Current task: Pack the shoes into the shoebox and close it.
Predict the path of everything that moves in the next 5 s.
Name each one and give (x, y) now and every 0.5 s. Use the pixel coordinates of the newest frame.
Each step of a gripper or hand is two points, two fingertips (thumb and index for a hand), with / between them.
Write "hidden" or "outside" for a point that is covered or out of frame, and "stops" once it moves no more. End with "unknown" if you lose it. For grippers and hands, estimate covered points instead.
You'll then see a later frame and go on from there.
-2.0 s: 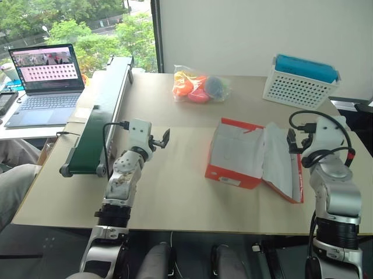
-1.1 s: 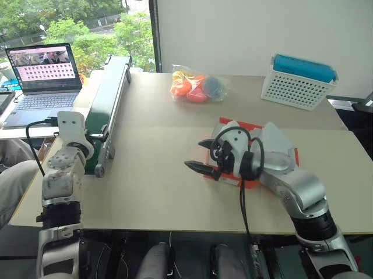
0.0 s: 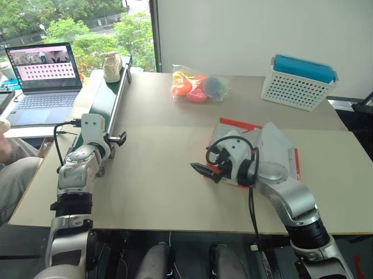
cream sneaker: (112, 67) (107, 81) (101, 97) (95, 114) (100, 114) (134, 106) (177, 110) (190, 114) (190, 114) (197, 114) (239, 129)
left gripper: (125, 132)/(98, 133) (111, 132)/(84, 133) (106, 132)/(79, 133) (106, 133)/(81, 133) (112, 126)/(92, 126) (143, 117)/(123, 119) (183, 123)/(163, 124) (195, 128)/(174, 128) (194, 129)/(174, 128) (202, 139)/(176, 131) (207, 152)/(187, 140)
right gripper: (191, 163)/(206, 148) (192, 161)/(208, 146) (193, 158)/(209, 144) (193, 156)/(211, 143) (194, 153)/(212, 140) (197, 135)/(214, 132) (196, 113)/(210, 123) (194, 110)/(205, 120) (201, 107)/(207, 116) (211, 104)/(215, 112) (251, 118)/(260, 111)
human hand on the left: (5, 134)/(10, 145) (3, 149)/(5, 155) outside outside outside outside outside outside outside outside outside

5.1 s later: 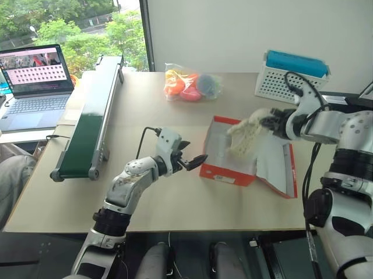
cream sneaker: (249, 133) (248, 159) (244, 159) (247, 159) stops
cream sneaker: hidden hidden hidden (1, 110) (93, 53) (113, 64) (108, 78) (102, 93) (97, 110) (93, 120) (90, 120)
red shoebox with hinged lid: (245, 155) (254, 159) (251, 159) (254, 159) stops
left gripper: (207, 155)/(190, 142) (207, 156)/(190, 143) (200, 151)/(182, 139) (117, 121)/(89, 120) (109, 126)/(82, 128) (110, 128)/(84, 130) (112, 129)/(85, 131) (110, 127)/(84, 128) (103, 121)/(82, 122) (101, 123)/(83, 122) (95, 122)/(83, 121)
right gripper: (261, 121)/(270, 112) (251, 147)/(255, 139) (238, 122)/(244, 118) (189, 156)/(200, 141) (187, 158)/(201, 141) (186, 157)/(202, 141) (185, 154)/(203, 140) (185, 153)/(203, 139) stops
human hand on the left: outside outside outside (4, 114)/(10, 119) (77, 59)/(86, 58) (49, 106)/(53, 100) (5, 155)/(9, 158) outside outside outside outside

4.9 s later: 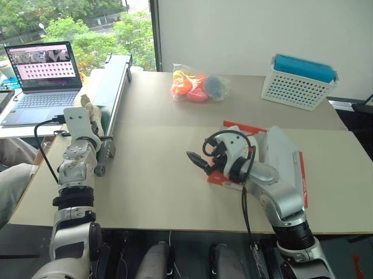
cream sneaker: (90, 120) (90, 120) (92, 117) (168, 124) (186, 128) (188, 129) (189, 130) (188, 120) (217, 108) (232, 126) (225, 148)
left gripper: (95, 122)/(83, 121) (95, 122)/(83, 121) (102, 117)/(88, 119) (168, 119)/(159, 126) (187, 127)/(177, 133) (189, 127)/(179, 134) (190, 130)/(180, 135) (189, 124)/(180, 131) (194, 131)/(185, 131) (192, 156)/(186, 148) (192, 162)/(187, 152)
right gripper: (186, 152)/(205, 139) (188, 151)/(206, 138) (189, 152)/(208, 141) (200, 129)/(219, 128) (197, 115)/(207, 131) (195, 118)/(205, 133) (194, 116)/(205, 129) (193, 106)/(201, 116) (226, 95)/(232, 105) (240, 112)/(246, 120) (230, 137)/(237, 143)

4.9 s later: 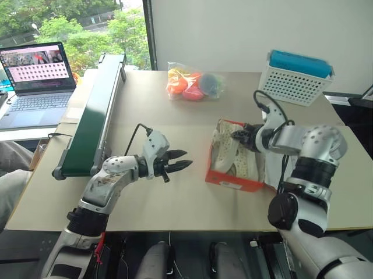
cream sneaker: (225, 146) (224, 156) stops
red shoebox with hinged lid: (251, 159) (253, 160) (252, 159) (253, 159) (253, 159) (253, 159) (255, 159) (256, 159) (255, 159) (251, 154) (249, 151)
left gripper: (192, 162)/(187, 152) (193, 162)/(187, 152) (193, 161)/(188, 151) (193, 160)/(187, 151) (194, 160)/(188, 151) (195, 159)/(189, 150) (198, 161)/(193, 151) (203, 163)/(198, 153) (204, 163)/(199, 153) (205, 160)/(199, 150) (205, 156)/(200, 146)
right gripper: (231, 135)/(239, 141) (224, 145)/(231, 149) (222, 145)/(229, 149) (223, 142)/(230, 147) (219, 147)/(229, 153) (227, 139)/(239, 147) (266, 147)/(282, 150) (288, 192)/(297, 201) (290, 188)/(294, 198) (292, 164)/(286, 180) (302, 153)/(289, 174)

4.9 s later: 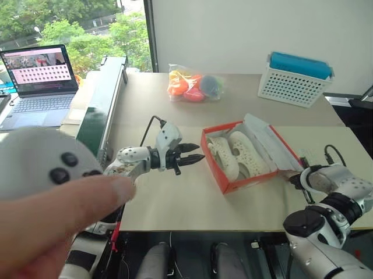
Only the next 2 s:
cream sneaker: (248, 155) (241, 149) hidden hidden hidden
red shoebox with hinged lid: (249, 153) (247, 142) (237, 143) (232, 147) (232, 148)
left gripper: (205, 156)/(200, 146) (205, 153)/(199, 143) (206, 152)/(200, 142) (205, 151)/(199, 141) (203, 146)/(196, 137)
right gripper: (302, 158)/(290, 179) (304, 134)/(287, 154) (277, 107)/(274, 132) (238, 124)/(244, 138) (224, 144)/(230, 148)

